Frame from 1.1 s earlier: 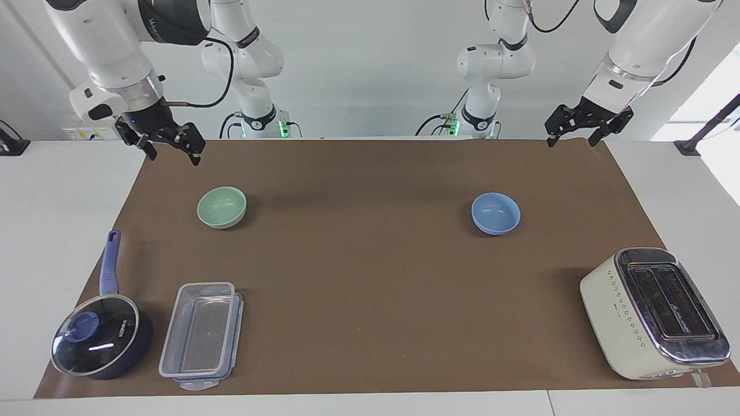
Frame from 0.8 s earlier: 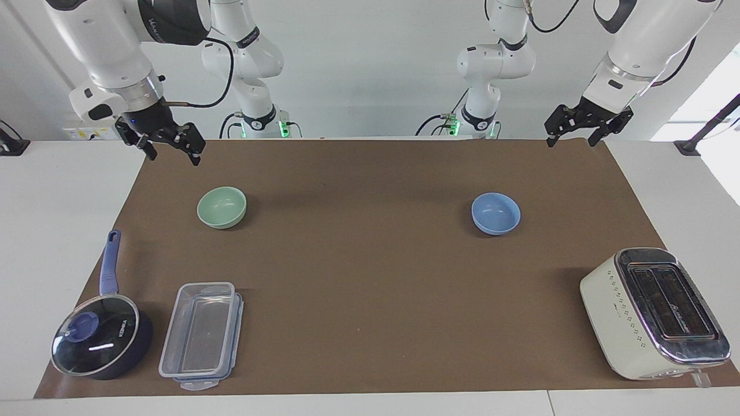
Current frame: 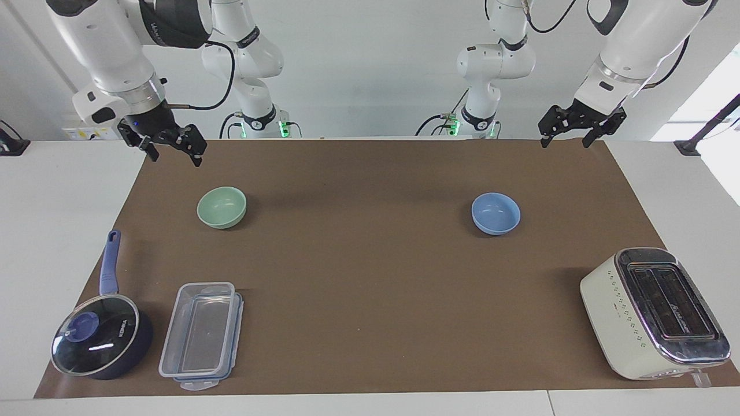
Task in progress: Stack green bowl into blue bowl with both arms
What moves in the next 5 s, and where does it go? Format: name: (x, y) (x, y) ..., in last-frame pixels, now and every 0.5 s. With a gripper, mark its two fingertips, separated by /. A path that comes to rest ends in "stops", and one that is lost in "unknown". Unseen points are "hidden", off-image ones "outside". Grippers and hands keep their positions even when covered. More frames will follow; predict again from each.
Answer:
green bowl: (222, 208) (222, 208) (222, 208) (222, 208) (222, 208) (221, 210) (216, 208) (253, 199) (303, 195) (353, 192) (361, 203)
blue bowl: (496, 214) (496, 214) (496, 214) (495, 213) (489, 210) (437, 200) (367, 197) (364, 204) stops
robot's left gripper: (545, 146)/(584, 145) (523, 180)/(557, 179) (501, 206)/(530, 206) (503, 211)/(524, 212) (512, 214)/(514, 214) (449, 202)/(451, 202) (386, 200)/(388, 200) (381, 207)/(383, 207) (389, 205)/(411, 206) (519, 188)/(552, 188) (548, 166)/(586, 164)
robot's right gripper: (158, 161)/(198, 165) (168, 176)/(203, 180) (173, 190)/(206, 194) (181, 205)/(212, 207) (191, 207)/(213, 209) (202, 210)/(204, 210) (189, 206)/(190, 206) (225, 194)/(226, 194) (283, 191)/(284, 191) (328, 191)/(329, 191) (338, 203)/(339, 203)

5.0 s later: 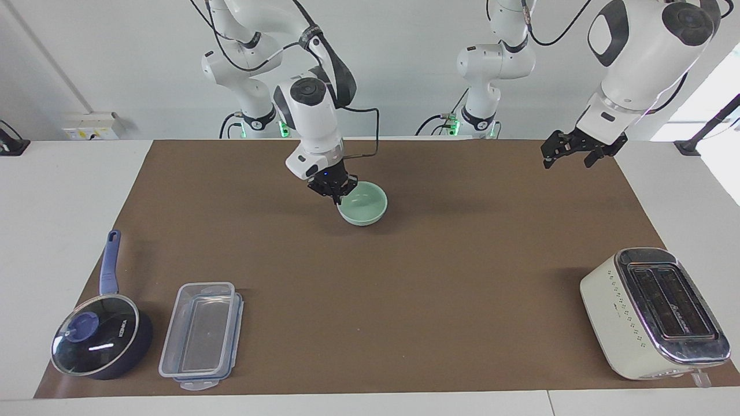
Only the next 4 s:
robot's left gripper: (550, 164)/(588, 163) (555, 151)/(594, 149) (548, 154)/(586, 152) stops
robot's right gripper: (338, 203)/(339, 203) (337, 202)/(339, 202) (339, 200)/(341, 200) (340, 199)/(341, 199) (342, 197)/(344, 197) (331, 198)/(353, 195) (270, 187)/(304, 186) (202, 183)/(237, 187) (172, 175)/(210, 182)

